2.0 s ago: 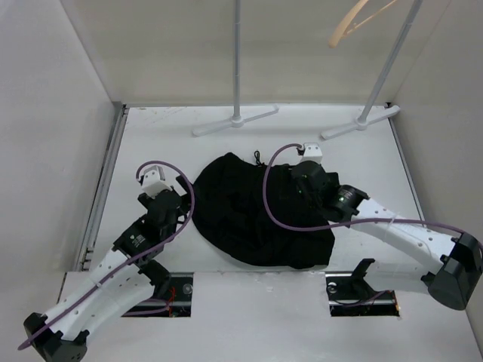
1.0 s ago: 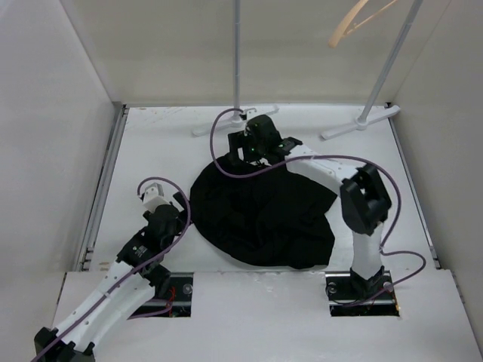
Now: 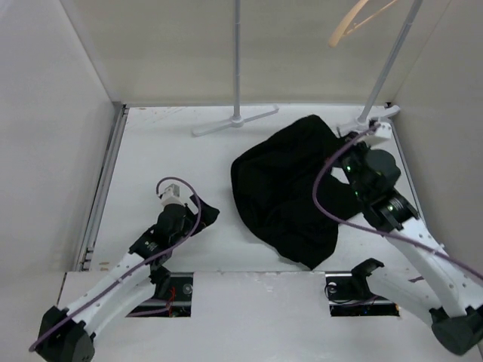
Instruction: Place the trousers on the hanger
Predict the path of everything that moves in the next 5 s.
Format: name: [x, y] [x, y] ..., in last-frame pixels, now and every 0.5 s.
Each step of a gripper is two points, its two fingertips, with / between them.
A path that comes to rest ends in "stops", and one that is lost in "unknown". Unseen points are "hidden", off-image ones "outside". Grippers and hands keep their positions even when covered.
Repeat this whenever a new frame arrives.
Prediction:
black trousers: [293, 191] [313, 199] [289, 188] [257, 176] [225, 163] [244, 174] [246, 175] [245, 177] [242, 185] [245, 189] [245, 189]
robot's left gripper: [199, 221]/[217, 211] [241, 214]/[261, 209] [256, 200]/[258, 199] [152, 143]/[153, 141] [157, 93]/[160, 90] [172, 168]/[193, 156] [144, 221]/[156, 205] [144, 189]/[145, 188] [114, 204]/[129, 183] [151, 191]/[165, 178] [167, 182]/[169, 180]
robot's right gripper: [321, 136]/[321, 136] [328, 143]/[328, 143] [316, 140]/[316, 140] [321, 119]/[321, 119] [326, 119]/[326, 119] [342, 145]/[342, 145] [342, 140]/[342, 140] [339, 144]/[339, 144] [362, 148]/[362, 148] [351, 142]/[365, 154] [324, 177]/[335, 184]

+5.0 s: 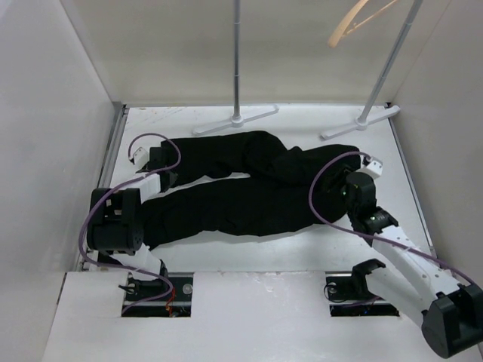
black trousers: [245, 189] [245, 189] [245, 189] [245, 189] [242, 190] [246, 190] [241, 198] [241, 189] stops
robot's left gripper: [167, 183]/[169, 181] [123, 154]/[124, 152] [153, 195]/[162, 180] [162, 177]/[162, 175] [134, 162]/[134, 160] [115, 143]/[115, 141] [121, 171]/[121, 170] [106, 95]/[106, 93] [124, 173]/[125, 164] [150, 158]/[159, 136] [187, 182]/[201, 167]
robot's right gripper: [326, 176]/[336, 182] [341, 177]/[354, 189] [335, 171]/[347, 182] [335, 170]/[347, 181] [349, 166]/[353, 170] [367, 152]/[367, 152] [365, 183]/[365, 183] [378, 135]/[378, 135] [355, 175]/[360, 184] [349, 150]/[358, 160] [349, 154]/[353, 158]

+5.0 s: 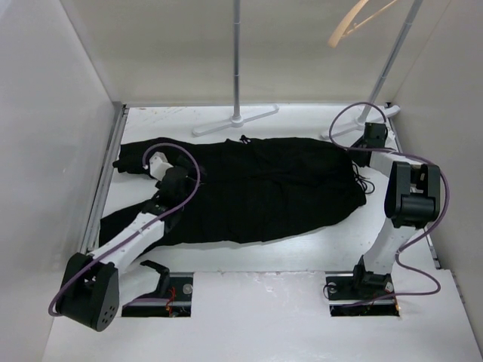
black trousers: [240, 192] [241, 191] [253, 190] [253, 190] [254, 190] [252, 191] [248, 195] stops
robot's left gripper: [187, 182]/[201, 168] [182, 202]/[196, 189] [160, 219]/[171, 205] [149, 193]/[162, 174] [144, 178]/[153, 161] [147, 159]/[147, 158] [139, 197]/[144, 184] [125, 148]/[132, 130] [139, 155]/[144, 146] [139, 152]/[140, 151] [129, 147]/[137, 139]
robot's right gripper: [349, 154]/[353, 158] [358, 158]/[358, 158] [382, 154]/[382, 154] [378, 160]/[379, 161] [360, 140]/[369, 152] [302, 155]/[318, 163] [295, 183]/[308, 188] [300, 185]/[303, 186] [294, 185]/[296, 186] [290, 178]/[301, 181] [292, 178]/[304, 182]

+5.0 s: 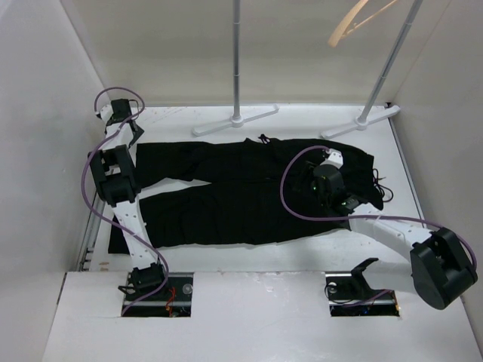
robot's left gripper: [130, 146]/[137, 138] [140, 154]/[145, 149] [138, 135]/[139, 134] [122, 138]/[135, 126] [152, 151]/[157, 145] [130, 224]/[133, 215] [133, 250]/[136, 236] [133, 249]/[135, 236] [132, 236]/[132, 234] [128, 208]/[128, 206] [144, 209]/[148, 198]
robot's right gripper: [292, 178]/[304, 182] [285, 181]/[298, 184] [286, 183]/[300, 186] [302, 183]/[318, 189] [320, 186]/[320, 186] [302, 194]/[309, 195] [296, 195]/[309, 198] [294, 196]/[307, 199] [308, 190]/[320, 195] [354, 197]/[360, 206] [358, 206]/[366, 217]

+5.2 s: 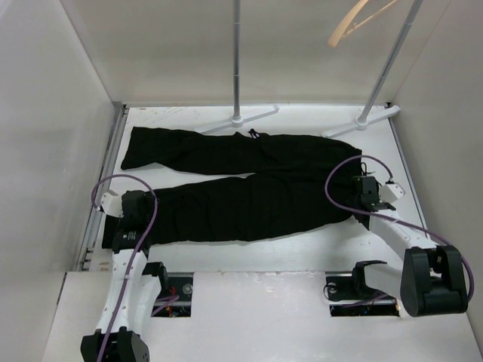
black trousers: [242, 187] [242, 187] [241, 187] [241, 187] [242, 186] [243, 179] [240, 163] [246, 154] [245, 151] stops
robot's left gripper: [148, 209]/[152, 198] [150, 221]/[155, 208] [127, 241]/[131, 228] [120, 254]/[123, 240] [124, 243]/[124, 241] [110, 214]/[110, 213] [104, 144]/[105, 142] [131, 118]/[132, 117] [122, 133]/[133, 116] [97, 143]/[109, 120] [135, 174]/[143, 152]
robot's right gripper: [355, 202]/[364, 212] [357, 199]/[357, 199] [349, 193]/[349, 193] [346, 193]/[346, 193] [345, 192]/[345, 192] [360, 193]/[360, 193] [369, 167]/[369, 167] [365, 138]/[365, 138] [364, 125]/[376, 141] [357, 151]/[358, 151] [350, 163]/[362, 180]

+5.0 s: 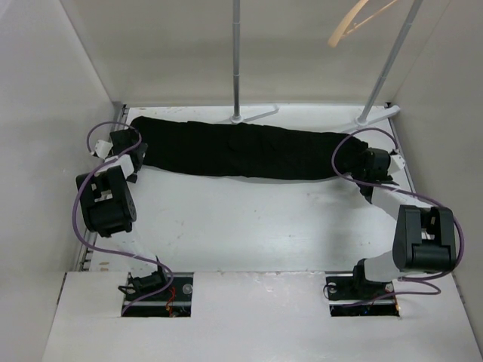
black trousers: [243, 151] [244, 151] [245, 152] [249, 181] [248, 193] [248, 193] [248, 193] [272, 194] [296, 196] [264, 193] [241, 189]
robot's left gripper: [135, 174]/[143, 152] [135, 162]/[139, 143] [135, 156]/[135, 155] [121, 189]/[122, 188] [111, 209]/[117, 183] [203, 180]/[220, 169] [210, 184]/[226, 175] [204, 187]/[220, 178] [172, 161]/[187, 148] [158, 174]/[170, 159] [146, 175]/[155, 158]
robot's right gripper: [351, 163]/[362, 180] [355, 162]/[362, 175] [357, 169]/[357, 169] [371, 183]/[371, 183] [377, 185]/[382, 205] [375, 193]/[380, 210] [370, 197]/[371, 201] [401, 182]/[401, 182] [377, 137]/[377, 138] [260, 124]/[260, 124] [190, 172]/[209, 172]

